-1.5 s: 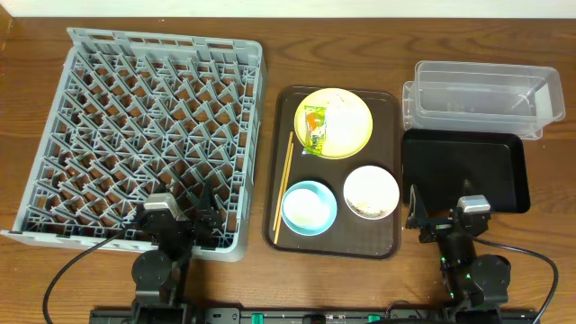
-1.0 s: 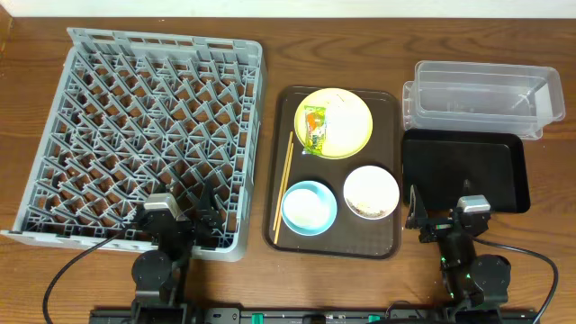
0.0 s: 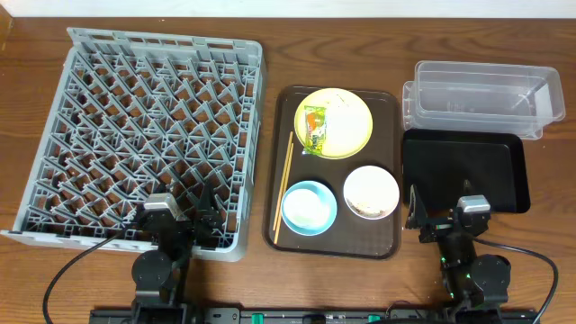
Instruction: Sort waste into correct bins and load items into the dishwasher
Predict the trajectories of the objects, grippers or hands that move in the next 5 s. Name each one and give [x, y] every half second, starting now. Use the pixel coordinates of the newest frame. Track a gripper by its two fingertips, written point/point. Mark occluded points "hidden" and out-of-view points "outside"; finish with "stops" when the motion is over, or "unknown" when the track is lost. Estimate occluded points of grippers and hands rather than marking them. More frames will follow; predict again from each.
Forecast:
crumpled white napkin: [343, 121] [343, 121] [343, 121] [343, 121] [343, 121] [352, 120] [398, 113] [444, 107] [454, 107] stops
left gripper: [160, 183]/[208, 182] [145, 186]/[204, 186] [131, 188]/[201, 190] [127, 190]/[199, 192] stops
right gripper: [413, 184]/[467, 180] [417, 177]/[472, 173] [420, 170]/[476, 167] [394, 155]/[438, 151] [361, 138]/[390, 134] [344, 122]/[361, 118] [392, 112]/[405, 112] [440, 103]/[450, 106] [410, 110]/[421, 111] [361, 122]/[374, 120] [311, 133]/[327, 129]

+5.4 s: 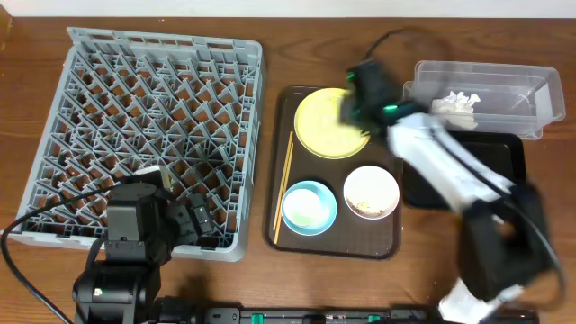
pale pink bowl: [371, 192] [371, 192] [371, 192] [371, 192] [371, 192] hidden hidden hidden [475, 157] [474, 156] [466, 153]
leftover rice: [370, 195] [370, 195] [370, 195] hidden hidden hidden hidden hidden [464, 179] [469, 180] [473, 180]
right gripper: [347, 115]/[355, 115] [468, 94]/[474, 97] [436, 104]/[479, 99] [377, 175]/[400, 159] [354, 208]/[364, 194] [356, 207]/[363, 198] [384, 193]/[388, 187] [426, 172]/[427, 172] [468, 151]/[467, 157] [484, 141]/[481, 150] [477, 138]/[474, 146]

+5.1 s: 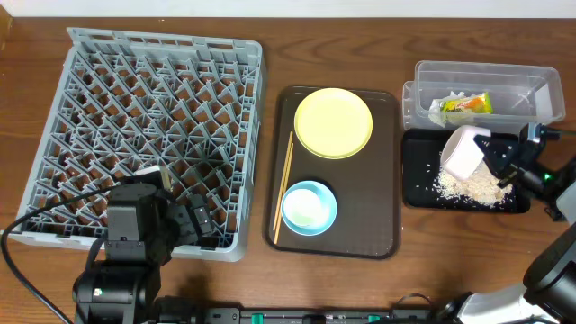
pale pink bowl: [464, 152] [462, 150] [375, 94] [355, 90] hidden [341, 122] stops
white cup: [304, 207] [304, 207] [304, 207] [304, 207] [304, 207] [304, 207] [308, 198] [310, 176] [302, 157] [296, 141] [296, 141]
left gripper: [126, 191]/[198, 196] [126, 191]/[198, 196] [126, 191]/[198, 196] [126, 191]/[198, 196] [126, 191]/[198, 196] [126, 192]/[198, 197] [129, 193]/[201, 198] [163, 186]/[221, 189] [241, 170]/[262, 167] [304, 156]/[297, 149] [311, 151]/[304, 147]
right gripper: [474, 137]/[472, 145] [472, 134]/[470, 142] [373, 101]/[378, 106] [334, 102]/[341, 105] [322, 136]/[328, 124] [321, 167]/[327, 146] [318, 189]/[325, 183] [320, 167]/[326, 165] [315, 146]/[318, 149] [310, 129]/[312, 136] [310, 129]/[312, 136]

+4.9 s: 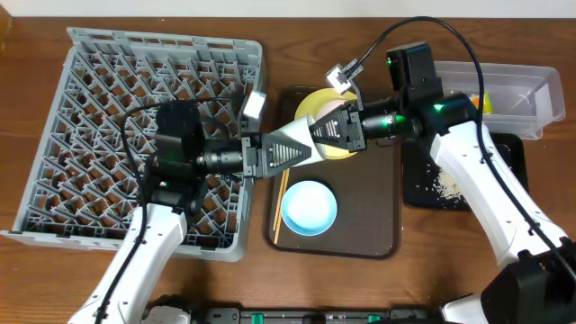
white cup: [296, 142] [297, 138] [294, 131] [206, 152] hidden hidden hidden [167, 199] stops
light blue bowl: [309, 208] [309, 208] [309, 208] [309, 208] [309, 208] [309, 208] [309, 208] [309, 208] [309, 208] [307, 204] [276, 178]
left gripper: [311, 152]/[304, 148] [311, 146]/[303, 145] [308, 141]/[300, 139] [216, 160]/[202, 150] [187, 181]/[166, 181] [205, 192]/[181, 193] [259, 193]/[236, 172] [315, 192]/[295, 151] [336, 215]/[324, 190] [335, 212]/[327, 200] [301, 181]/[294, 179]
right gripper: [310, 130]/[311, 137] [311, 127]/[313, 135] [318, 132]/[321, 129] [370, 139]/[385, 123] [395, 149]/[408, 127] [411, 154]/[419, 130] [424, 151]/[433, 129] [437, 148]/[445, 128] stops

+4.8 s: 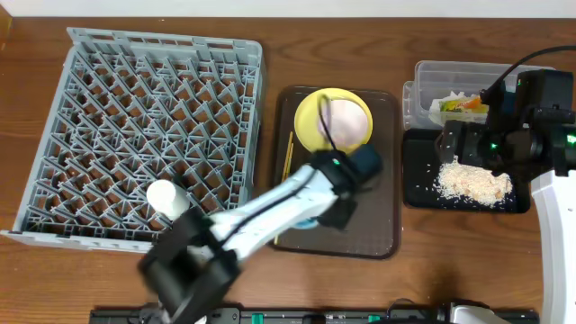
pale pink bowl: [341, 122] [341, 122] [341, 122] [341, 122] [341, 122] [341, 122] [341, 122] [341, 122] hidden hidden [249, 84]
light blue bowl: [305, 202] [233, 144] [195, 118] [179, 116] [172, 124] [173, 129] hidden [173, 129] stops
left gripper: [331, 207]/[325, 202] [255, 143]/[248, 145] [206, 110]/[200, 116] [177, 104]/[171, 111] [161, 113]/[154, 105] [177, 110]/[168, 84] [286, 115]/[274, 93] [360, 132]/[346, 106] [353, 137]/[346, 119] [348, 138]/[344, 129] [302, 103]/[296, 103]

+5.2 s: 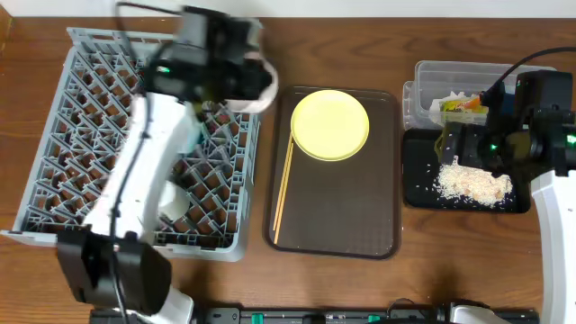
pale pink bowl: [249, 84] [220, 89] [211, 107] [206, 117] stops
left gripper: [272, 79]/[265, 86] [222, 76]/[216, 82] [194, 98]/[196, 88] [178, 100]/[184, 82] [220, 106]/[217, 85] [302, 154]/[283, 125] [303, 167]/[279, 142] [303, 180]/[276, 159] [304, 192]/[273, 174] [303, 195]/[274, 182] [301, 197]/[275, 185]

